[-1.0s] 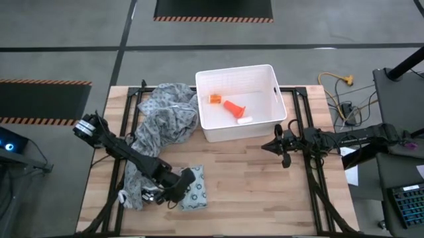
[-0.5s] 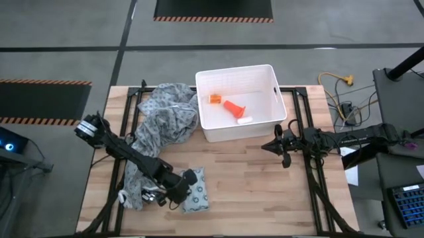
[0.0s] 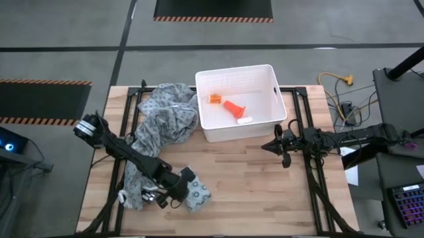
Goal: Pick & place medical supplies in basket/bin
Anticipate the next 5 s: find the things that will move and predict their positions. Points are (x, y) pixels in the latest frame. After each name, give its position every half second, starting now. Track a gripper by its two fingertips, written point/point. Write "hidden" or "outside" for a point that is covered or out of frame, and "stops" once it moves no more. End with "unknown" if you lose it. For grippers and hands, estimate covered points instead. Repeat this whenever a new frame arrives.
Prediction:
light blue patterned pouch: (194, 190) (197, 185) (206, 170) (220, 135) (236, 102) (244, 94) (244, 100) (247, 108) (250, 115) stops
robot's left gripper: (185, 198)/(185, 198) (185, 192)/(185, 192) (197, 175)/(197, 175) (205, 138)/(205, 138) (230, 98)/(230, 98) (240, 91)/(240, 91) (242, 96)/(242, 96) (243, 91)/(244, 99) (233, 95)/(232, 101) (179, 120)/(179, 121) (159, 129)/(159, 130)

